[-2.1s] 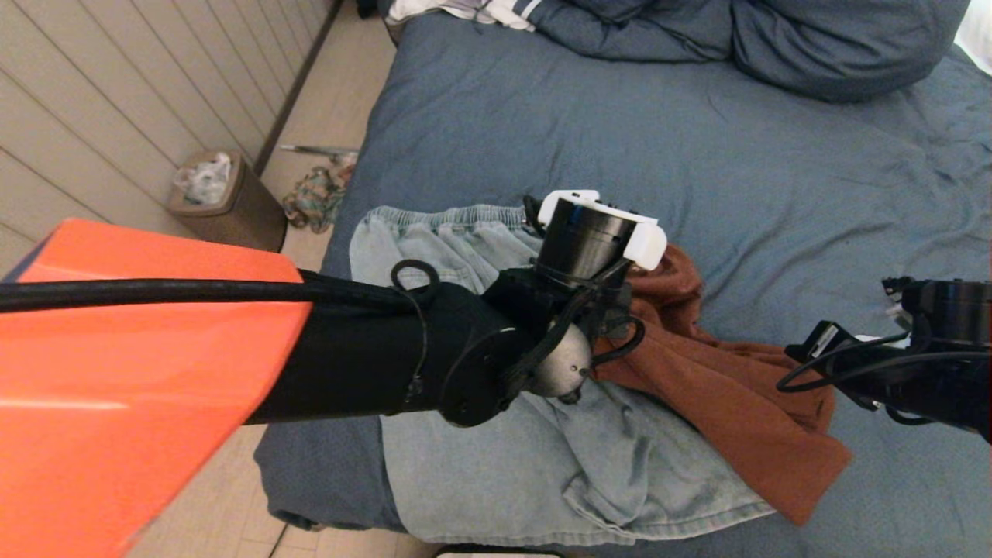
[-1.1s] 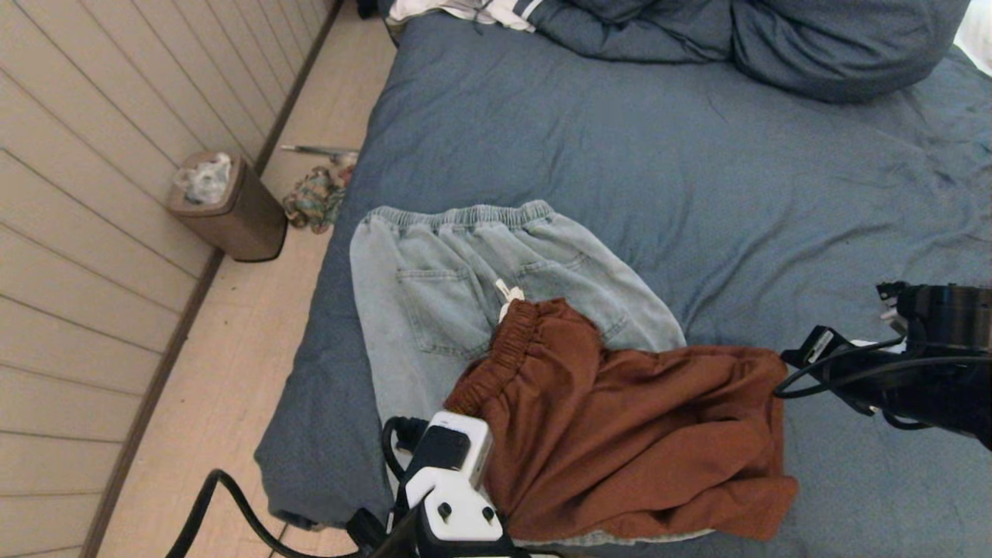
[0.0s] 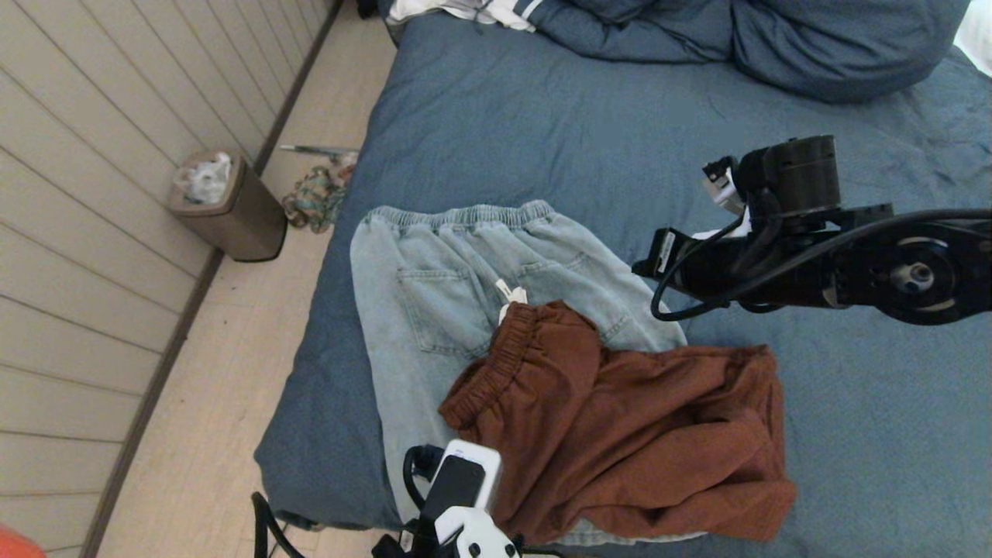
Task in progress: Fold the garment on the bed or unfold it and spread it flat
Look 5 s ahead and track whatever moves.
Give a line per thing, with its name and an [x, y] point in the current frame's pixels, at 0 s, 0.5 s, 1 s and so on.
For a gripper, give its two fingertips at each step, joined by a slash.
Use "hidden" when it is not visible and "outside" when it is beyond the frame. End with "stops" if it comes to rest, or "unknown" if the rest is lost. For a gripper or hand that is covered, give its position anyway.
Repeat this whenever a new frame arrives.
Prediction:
rust-brown shorts: [617, 434] [617, 434] [617, 434] [617, 434] [617, 434] [617, 434] [617, 434] [617, 434] [603, 405] [588, 377] [589, 385]
robot's left gripper: [483, 523]/[521, 538] [427, 426]/[502, 447] [431, 343]/[495, 356] [511, 328]/[513, 328] [502, 308]/[534, 308] [491, 313]/[554, 313] [505, 339]/[548, 340] [524, 323]/[527, 323] [473, 256]/[477, 256] [418, 221]/[422, 220] [414, 253]/[418, 252]
robot's right gripper: [632, 270]/[634, 271] [582, 268]/[584, 269] [557, 249]/[559, 249] [558, 249]/[560, 250] [587, 221]/[589, 222] [588, 221]/[589, 222] [587, 222]/[589, 223] [585, 226]/[587, 227] [581, 233]/[583, 234] [568, 246]/[570, 247] [539, 285]/[541, 286]

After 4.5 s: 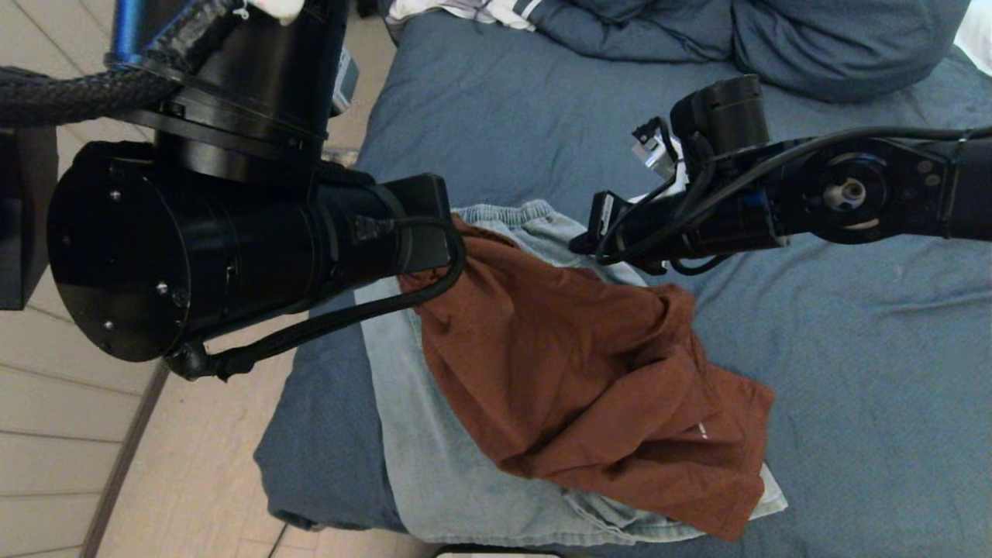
rust-brown shorts: [587, 377] [588, 386] [586, 391] [586, 393] [586, 396] [587, 397] [587, 397] [587, 397] [585, 392] [565, 357] [533, 319]
robot's left gripper: [417, 222]/[421, 221] [413, 255]/[417, 254] [409, 277]/[412, 276] [420, 295]/[423, 294] [424, 290]/[428, 289] [434, 291]/[437, 291] [436, 292]/[440, 291] [439, 288]/[442, 287] [427, 275]/[430, 275] [404, 234]/[407, 233] [322, 147]/[326, 146]
robot's right gripper: [568, 247]/[570, 248] [539, 288]/[541, 289] [661, 278]/[663, 279] [751, 338]/[753, 339] [719, 329]/[753, 339] [661, 309]/[707, 326] [633, 303]/[683, 321] [618, 291]/[667, 310] [631, 293]/[640, 297] [660, 268]/[662, 269] [677, 225]/[679, 226]

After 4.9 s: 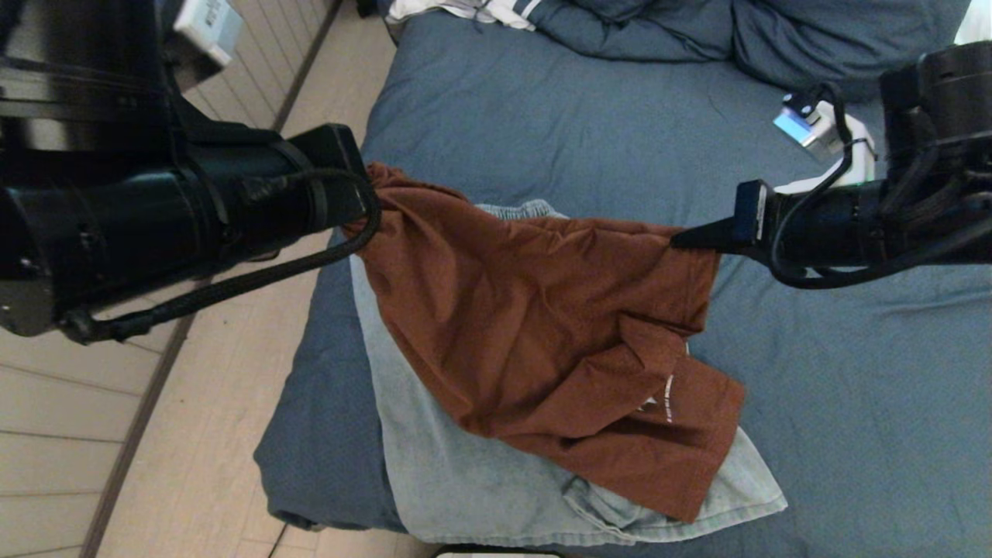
rust-brown shorts: [550, 332] [486, 284] [421, 236] [371, 220] [331, 221] [293, 211] [255, 202] [226, 195] [244, 200] [389, 206] [504, 265]
robot's left gripper: [352, 175]/[356, 174] [208, 64]/[212, 62] outside outside outside outside outside outside outside outside outside
robot's right gripper: [673, 242]/[674, 243] [710, 168]/[711, 169] [776, 140]/[776, 142] [699, 175]/[699, 176] [605, 145]/[606, 147] [447, 152]/[451, 154] [396, 160]/[401, 161] [393, 164]/[398, 166] [402, 202]/[406, 202] [566, 203]/[568, 204] [781, 290]/[781, 290]

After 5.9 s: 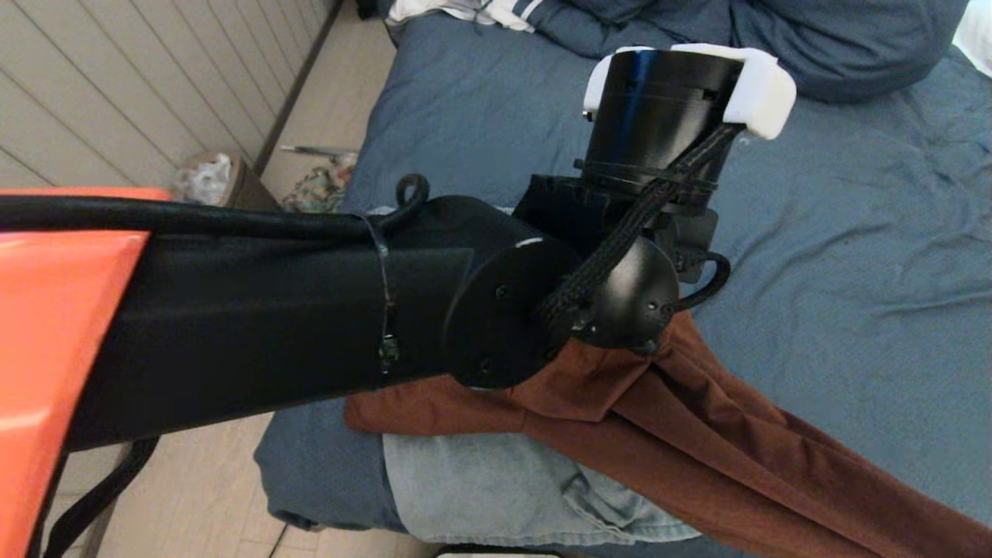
rust-brown shorts: [651, 425] [629, 411] [612, 398] [580, 382] [548, 366] [518, 350] stops
robot's left gripper: [639, 209]/[643, 210] [610, 201]/[614, 201] [553, 210]/[556, 210] [496, 196]/[498, 196] [462, 179]/[465, 179] [447, 177]/[450, 177] [469, 182]/[472, 182] [483, 178]/[486, 179] [483, 168]/[488, 168] [473, 164]/[523, 168] [421, 201]/[467, 200]
robot's right gripper: outside outside outside outside [915, 529]/[918, 528] [835, 463]/[869, 461] [826, 448]/[897, 444] [825, 424]/[905, 419] [826, 416]/[910, 411] [827, 416]/[912, 411] [791, 374]/[836, 373]

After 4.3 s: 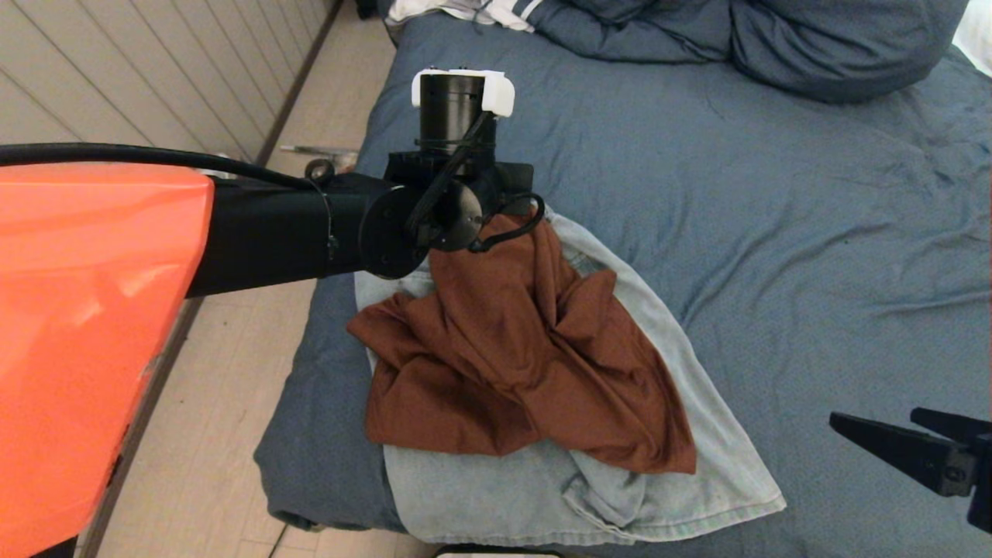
rust-brown shorts: [519, 352] [519, 352] [519, 352] [519, 352] [519, 352] [519, 352] [520, 351] [527, 347] [569, 350] [615, 365] [629, 372]
robot's left gripper: [477, 168]/[515, 172] [437, 159]/[500, 159] [368, 281]/[370, 281] [307, 361]/[308, 361] [315, 384]/[316, 384] [327, 397]/[329, 397] [338, 406]/[340, 406] [344, 415]/[346, 415] [348, 419]/[349, 419] [352, 423]/[354, 423] [356, 426]/[357, 426]
robot's right gripper: [827, 418]/[912, 412] [820, 394]/[883, 392] [720, 334]/[723, 334] [626, 335]/[628, 335] [591, 333]/[632, 332] [580, 317]/[636, 318] [590, 313]/[601, 314] [631, 307]/[633, 307] [744, 329]/[747, 330] [814, 377]/[817, 378] [812, 397]/[846, 405]

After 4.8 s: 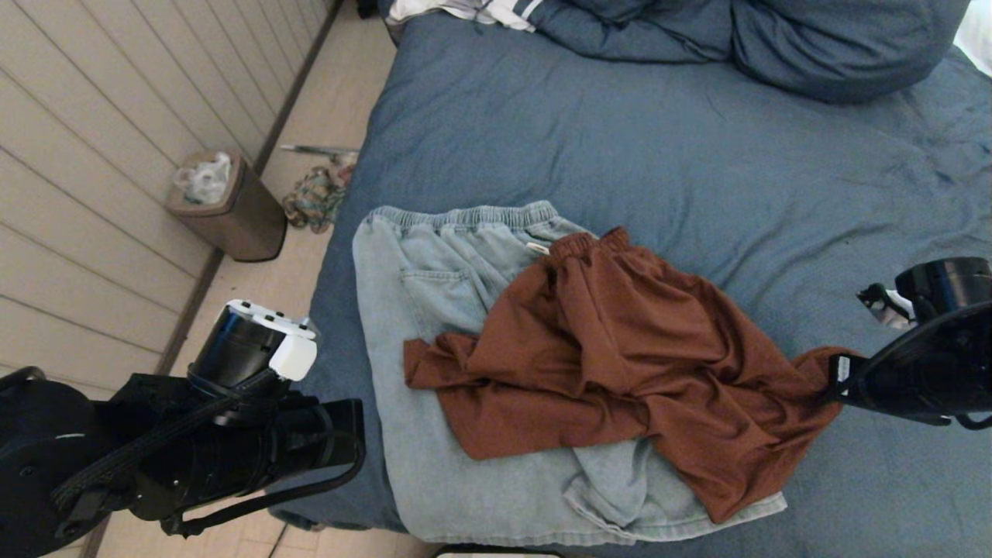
robot's left gripper: [355, 426]/[357, 426] [358, 433]/[359, 433] [374, 441]/[376, 441] [421, 481]/[442, 485] [453, 545]/outside [466, 473]/[537, 499] [439, 395]/[508, 404] [457, 416]/[532, 431] [481, 440]/[560, 460] [477, 431]/[555, 445] [471, 424]/[550, 436]
robot's right gripper: [826, 395]/[838, 397] [791, 376]/[845, 390] [746, 278]/[748, 279] [681, 222]/[683, 223] [659, 234]/[661, 234] [653, 239]/[655, 240] [647, 247]/[649, 248] stops

